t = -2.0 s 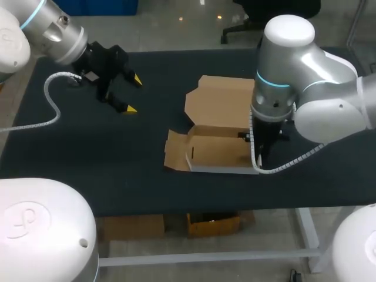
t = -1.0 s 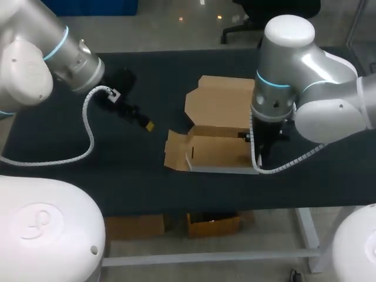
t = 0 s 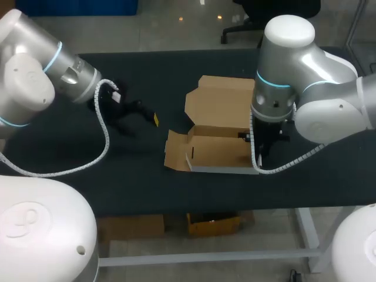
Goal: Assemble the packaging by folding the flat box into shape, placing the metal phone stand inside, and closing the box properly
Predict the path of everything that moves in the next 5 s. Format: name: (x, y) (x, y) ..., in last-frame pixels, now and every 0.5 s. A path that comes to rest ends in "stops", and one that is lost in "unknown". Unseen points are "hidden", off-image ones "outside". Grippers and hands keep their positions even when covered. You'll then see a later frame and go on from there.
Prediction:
robot's left gripper: (143, 127) (150, 136) (157, 143) (164, 145) (168, 147) (172, 144) (177, 141) (183, 139) (188, 138) (191, 138) (187, 136)

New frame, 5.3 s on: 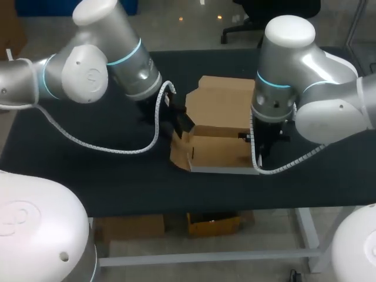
robot's left gripper: (175, 134) (160, 133) (155, 137) (164, 140) (170, 141) (179, 142) (186, 144) (192, 146) (196, 146) (196, 145) (193, 143)

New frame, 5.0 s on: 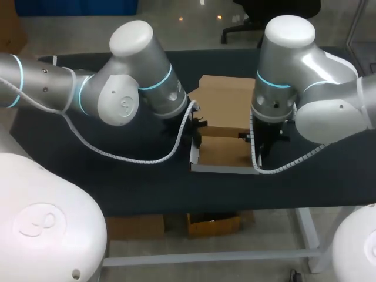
cardboard mailer box: (226, 125) (225, 125) (225, 125) (225, 124) (224, 124) (224, 124) (222, 123) (221, 123) (219, 123) stops
robot's left gripper: (193, 143) (191, 145) (190, 147) (190, 147) (190, 147) (189, 146) (188, 146) (187, 146) (185, 145) stops
robot's right gripper: (262, 157) (262, 157) (261, 157) (261, 157) (261, 153) (270, 147) (280, 144) (295, 144) (297, 145) (311, 143) (307, 142)

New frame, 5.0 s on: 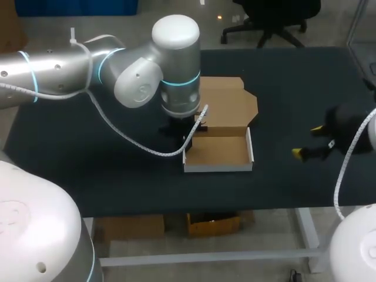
robot's left gripper: (183, 146) (183, 146) (184, 146) (183, 146) (182, 145) (182, 144) (180, 144) (179, 143) (179, 143) (179, 142) (176, 145)
robot's right gripper: (308, 141) (291, 148) (298, 151) (321, 142) (348, 140) (363, 132) (351, 134) stops

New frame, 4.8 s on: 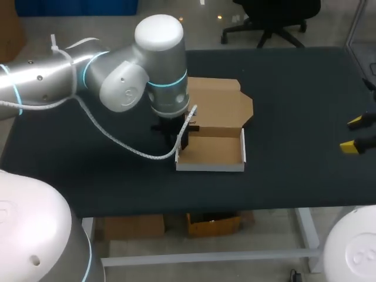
robot's left gripper: (177, 144) (175, 143) (168, 139) (151, 137) (130, 138) (112, 136) (102, 128) (95, 127) (92, 126) (94, 127) (96, 126)
robot's right gripper: (351, 135) (351, 134) (352, 134) (355, 134) (363, 133) (372, 135) outside outside outside outside outside

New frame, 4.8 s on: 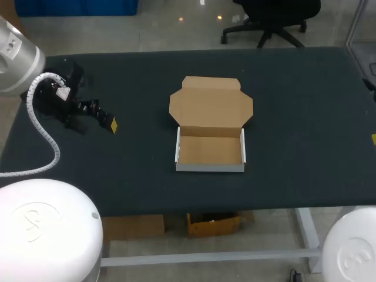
robot's left gripper: (96, 126) (97, 126) (99, 124) (100, 121) (102, 114) (106, 103) (104, 97) (105, 95) (100, 93) (92, 88) (85, 90)
robot's right gripper: outside outside outside (374, 135) stops

